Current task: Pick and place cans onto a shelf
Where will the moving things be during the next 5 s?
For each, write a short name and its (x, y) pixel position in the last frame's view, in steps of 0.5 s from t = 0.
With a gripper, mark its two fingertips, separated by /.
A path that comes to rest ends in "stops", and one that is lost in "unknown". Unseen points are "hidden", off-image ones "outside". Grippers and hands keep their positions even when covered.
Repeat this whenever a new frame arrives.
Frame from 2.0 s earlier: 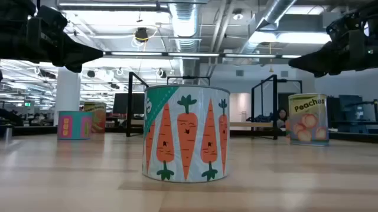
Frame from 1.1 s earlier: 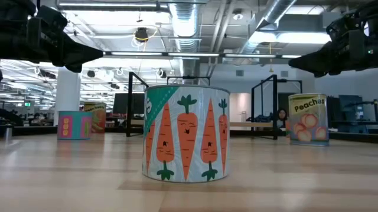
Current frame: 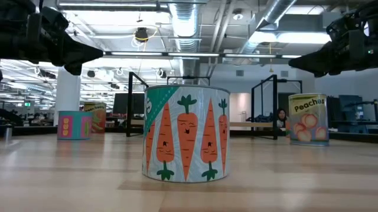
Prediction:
teal and pink can: (74, 125) (74, 125) (74, 125) (74, 125) (74, 125) (74, 125) (74, 125) (74, 125) (107, 97) (148, 61) (182, 50)
robot's left gripper: (102, 55)/(102, 55) (94, 23)/(94, 23) (101, 47)/(101, 47) (108, 71)/(108, 71) (104, 83)/(104, 82) (92, 80)/(90, 79) (82, 88)/(80, 87) (82, 111)/(80, 113) (79, 118)/(78, 119) (129, 65)/(129, 65) (185, 39)/(185, 39)

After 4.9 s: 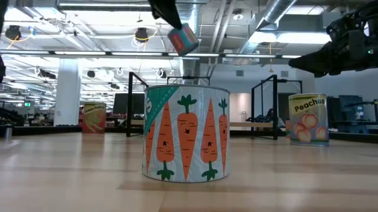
teal and pink can: (183, 40) (178, 90) hidden hidden hidden hidden hidden hidden hidden hidden hidden
robot's left gripper: (181, 31)/(181, 31) (178, 80)/(178, 80) (171, 103)/(171, 103) (169, 104)/(169, 104) (168, 104)/(168, 104) (167, 104)/(167, 104) (167, 107)/(167, 107) (168, 108)/(168, 108) (175, 89)/(176, 89) (197, 66)/(197, 66) (215, 75)/(215, 75)

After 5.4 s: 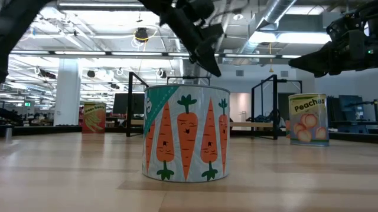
robot's left gripper: (219, 74)/(219, 74) (190, 47)/(190, 47) (153, 20)/(153, 20) (137, 24)/(137, 24) (134, 36)/(134, 36) (133, 40)/(133, 40) (133, 41)/(133, 41) (133, 41)/(133, 41) (135, 43)/(135, 43) (135, 47)/(135, 47) (134, 48)/(134, 48)
robot's right gripper: (290, 65)/(289, 66) (289, 60)/(288, 62) (295, 23)/(293, 25) (266, 16)/(266, 16) (224, 38)/(224, 39) (207, 55)/(205, 59) (199, 85)/(197, 84) (198, 99)/(197, 97) (188, 71)/(188, 71) (184, 79)/(184, 79) (184, 92)/(184, 92)

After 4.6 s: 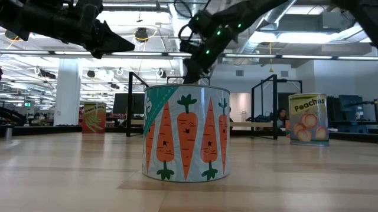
robot's right gripper: (184, 85)/(184, 85) (184, 92)/(185, 92) (186, 93)/(187, 92) (183, 89)/(186, 88) (196, 48)/(196, 48) (237, 27)/(237, 27) (294, 68)/(294, 68) (295, 98)/(300, 99) (289, 106)/(292, 106) (287, 115)/(291, 114) (286, 116)/(293, 116)

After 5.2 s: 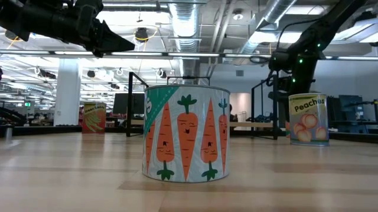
small orange and green can: (294, 129) (294, 124) (289, 96) (255, 66) hidden hidden hidden hidden hidden hidden hidden
robot's right gripper: (287, 119)/(293, 119) (290, 119)/(291, 119) (286, 90)/(286, 90) (243, 38)/(244, 39) (217, 86)/(218, 86) (209, 100)/(209, 100) (213, 102)/(213, 102) (212, 105)/(212, 105) (211, 105)/(213, 105) (209, 83)/(210, 83) (212, 41)/(212, 41)

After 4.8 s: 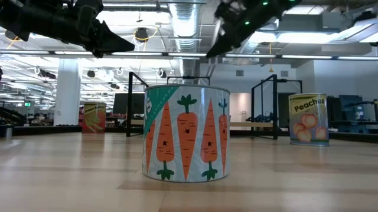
peaches can: (308, 120) (308, 120) (308, 120) (307, 120) (306, 120) (304, 120) (284, 111) (260, 101) (236, 91) (238, 103) (239, 106)
robot's right gripper: (207, 56)/(208, 56) (232, 22)/(232, 22) (291, 71)/(290, 71) (304, 97)/(301, 95) (298, 89)/(297, 87) (307, 99)/(303, 97) (301, 94)/(300, 94) (252, 57)/(252, 57) (238, 76)/(238, 76) (239, 90)/(239, 90) (240, 92)/(240, 92)

